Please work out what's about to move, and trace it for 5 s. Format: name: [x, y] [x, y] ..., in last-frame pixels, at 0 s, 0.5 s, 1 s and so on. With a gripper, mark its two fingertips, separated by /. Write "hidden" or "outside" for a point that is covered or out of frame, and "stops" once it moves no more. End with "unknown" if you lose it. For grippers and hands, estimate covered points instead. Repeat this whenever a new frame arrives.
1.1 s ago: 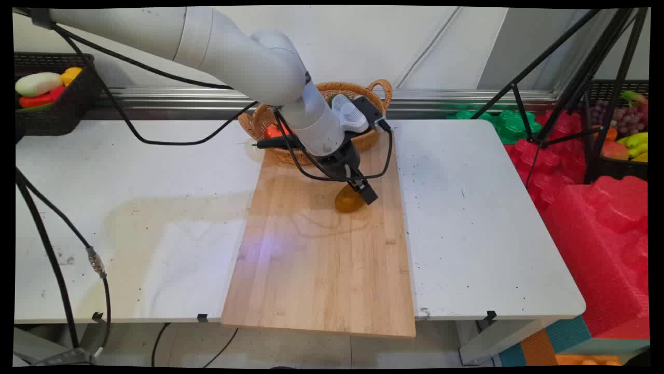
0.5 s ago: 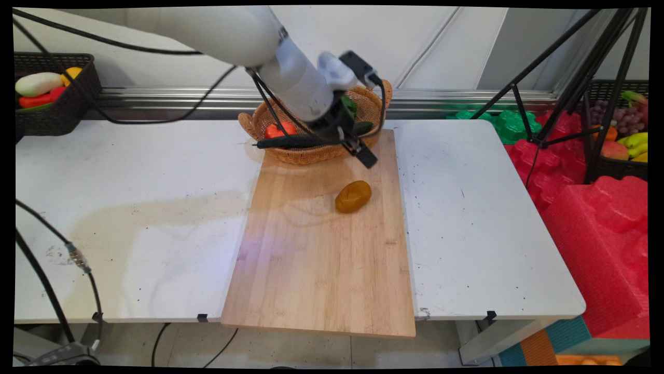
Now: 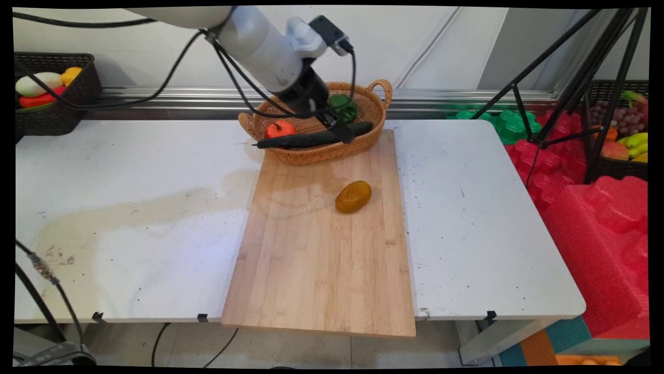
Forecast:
long dark green cucumber: [315, 137] [315, 137] [315, 137] [315, 137] [315, 137] [315, 133] [310, 110] [295, 115] [275, 145] [263, 175] [267, 192]
black robot gripper: [350, 140]/[340, 124] [330, 131]/[322, 115] [327, 131]/[319, 115] [333, 137]/[326, 122] [335, 140]/[330, 128] [334, 133]/[329, 123] [331, 109]/[326, 100] [319, 112]/[314, 102] [303, 141]/[297, 130] [295, 169]/[289, 158] [296, 187]/[290, 177]

